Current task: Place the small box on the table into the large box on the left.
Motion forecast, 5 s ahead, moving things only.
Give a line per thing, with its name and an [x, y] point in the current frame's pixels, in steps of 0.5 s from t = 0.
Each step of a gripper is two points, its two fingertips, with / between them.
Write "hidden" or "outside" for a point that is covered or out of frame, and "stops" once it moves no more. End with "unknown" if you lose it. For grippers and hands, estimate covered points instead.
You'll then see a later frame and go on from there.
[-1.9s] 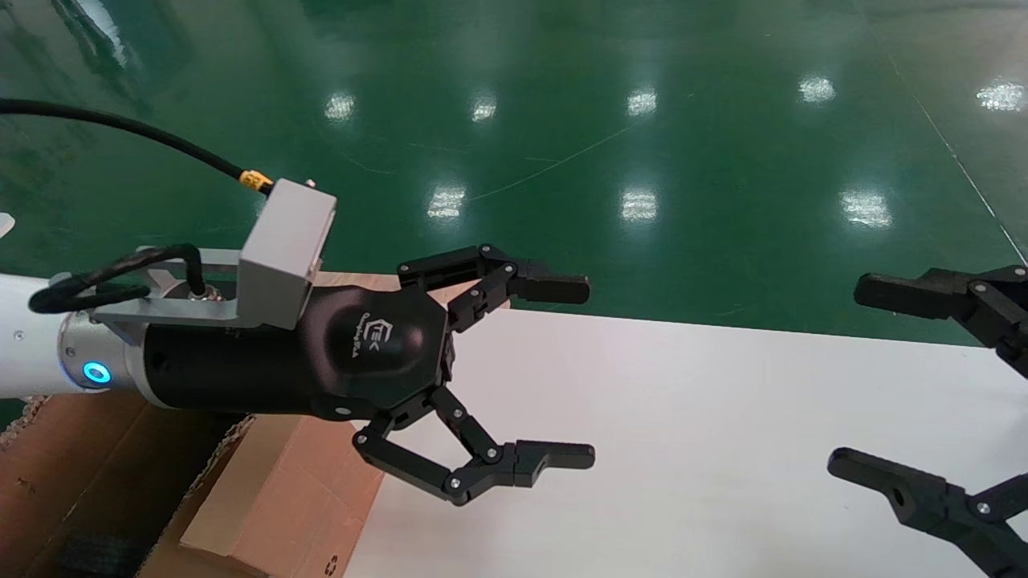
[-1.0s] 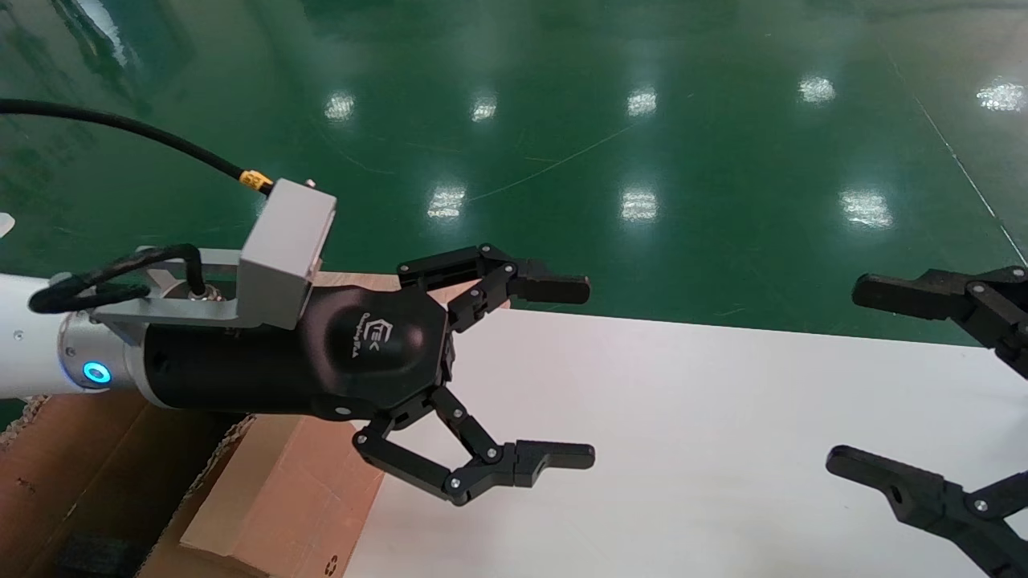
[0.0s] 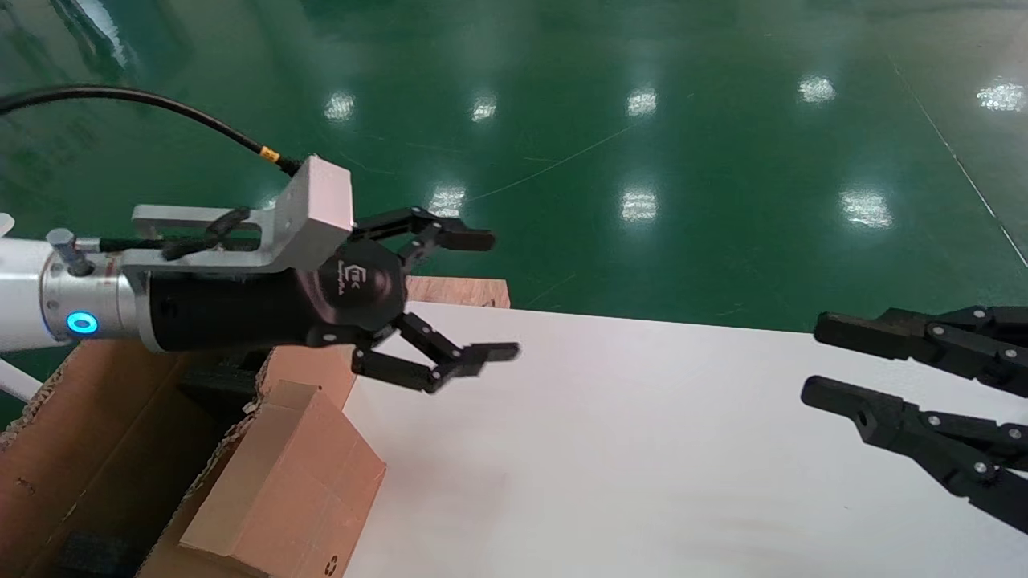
robot's left gripper: [514, 341]/[502, 247] [466, 319]/[453, 238] [421, 339]/[409, 269] [395, 346]/[381, 281] [406, 359]/[387, 300] [371, 396]/[349, 339] [337, 430]/[317, 370] [326, 460]/[310, 397] [318, 468]/[302, 405] [314, 481]/[297, 418] [315, 486]/[299, 423]
robot's right gripper: outside [1025, 414]/outside stops

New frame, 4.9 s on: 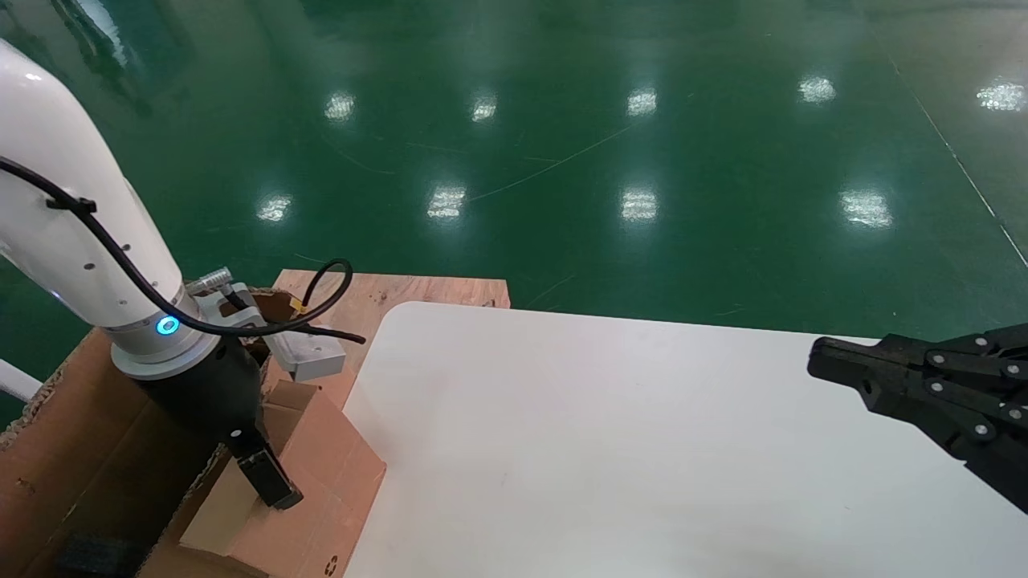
small cardboard box: [284, 487] [281, 485] [280, 483] [280, 481] [281, 463] [287, 383] [293, 303] [227, 228] [125, 228] [128, 305] [118, 348]
robot's left gripper: [315, 486]/[299, 423] [314, 483]/[299, 424] [314, 475]/[303, 434] [314, 463]/[309, 442] [316, 454]/[311, 436] [318, 433]/[313, 416] [334, 338]/[327, 322] [226, 188]/[213, 173] [155, 227]/[142, 213] [165, 292]/[153, 279] [147, 324]/[134, 313]
robot's right gripper: [1026, 409]/[1026, 399] [1026, 424]/outside outside outside outside outside outside outside outside outside outside

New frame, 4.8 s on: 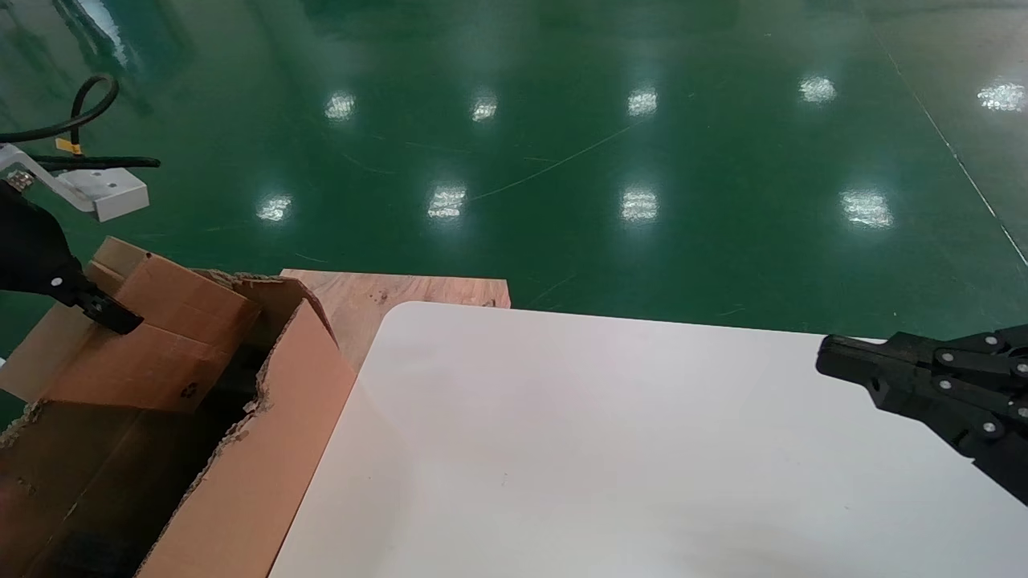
small cardboard box: [128, 329] [101, 377] [81, 418] [72, 444] [64, 461] [59, 470] [61, 470] [66, 467] [92, 476] [177, 487] [177, 487]
robot's left gripper: [161, 308]/[149, 297] [119, 358]/[106, 348] [99, 392]/[86, 383] [90, 417]/[76, 409] [78, 436]/[63, 429] [72, 448]/[58, 440] [60, 445]/[44, 439] [61, 441]/[42, 433] [68, 444]/[31, 431] [136, 409]/[85, 386] [280, 386]/[248, 353]

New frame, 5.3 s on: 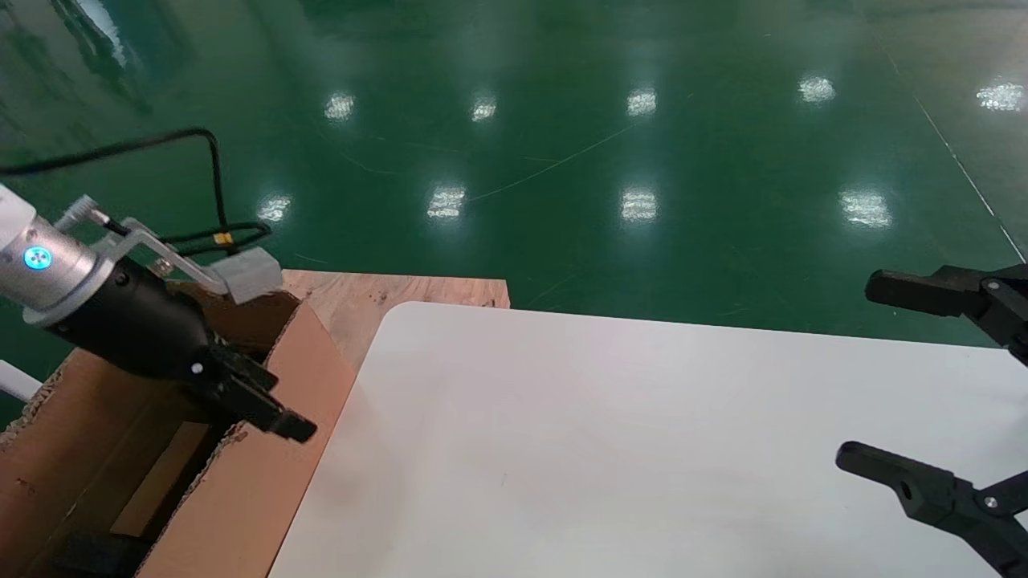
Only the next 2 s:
robot's left gripper: [317, 410]/[294, 368] [389, 430]/[375, 379] [492, 454]/[488, 385] [570, 468]/[572, 372] [605, 461]/[610, 330]

